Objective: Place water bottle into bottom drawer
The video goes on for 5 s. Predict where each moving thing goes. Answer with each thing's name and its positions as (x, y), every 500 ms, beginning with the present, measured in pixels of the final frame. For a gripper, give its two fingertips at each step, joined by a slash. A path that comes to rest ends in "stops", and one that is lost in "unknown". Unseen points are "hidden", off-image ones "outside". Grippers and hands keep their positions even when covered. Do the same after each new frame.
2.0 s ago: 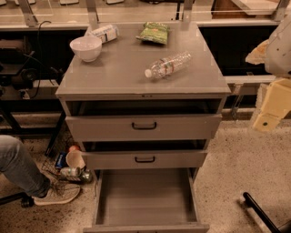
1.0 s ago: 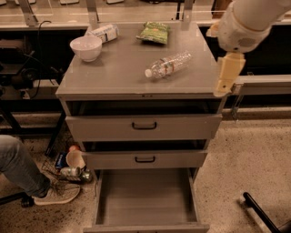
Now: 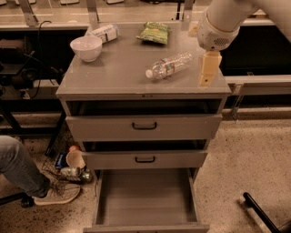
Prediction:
clear plastic water bottle: (170, 66) (169, 65) (167, 64) (169, 65) (170, 66) (170, 66) (169, 66) (167, 65) (165, 64) (165, 62) (169, 61)
robot gripper with yellow fingers: (204, 86)/(189, 34) (204, 82)/(187, 31) (201, 79)/(183, 30) (195, 77)/(175, 31) (191, 76)/(170, 32) (184, 77)/(165, 34) (180, 78)/(161, 38) (170, 74)/(160, 52) (165, 73)/(157, 57) (165, 71)/(157, 57) (169, 69)/(161, 56)

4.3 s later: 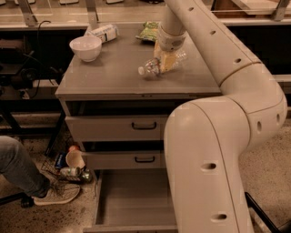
clear plastic water bottle: (163, 63) (168, 61) (184, 61) (199, 62) (199, 65) (208, 81) (207, 106) (200, 114) (190, 125) (167, 168) (161, 178)
robot gripper with yellow fingers: (163, 72)/(156, 58) (167, 70)/(160, 56) (183, 70)/(176, 56) (197, 71)/(191, 56) (197, 74)/(191, 59) (204, 89)/(198, 74) (201, 114)/(196, 99) (195, 122)/(190, 106) (186, 132)/(181, 117) (161, 174)/(160, 160) (155, 183)/(154, 169)

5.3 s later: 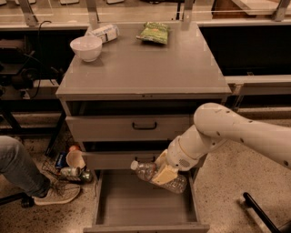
clear plastic water bottle: (160, 176) (156, 185) (148, 193) (146, 193) (144, 193) (141, 193) (140, 197) (142, 201) (142, 204) (142, 206) (143, 208)
robot gripper with yellow fingers: (154, 182)/(153, 167) (149, 190)/(150, 176) (142, 198)/(144, 185) (141, 199)/(143, 186) (139, 199)/(141, 187) (137, 199)/(139, 187) (136, 202)/(138, 191) (137, 206)/(139, 195) (138, 209)/(139, 199) (138, 211)/(138, 200) (138, 213)/(138, 200)

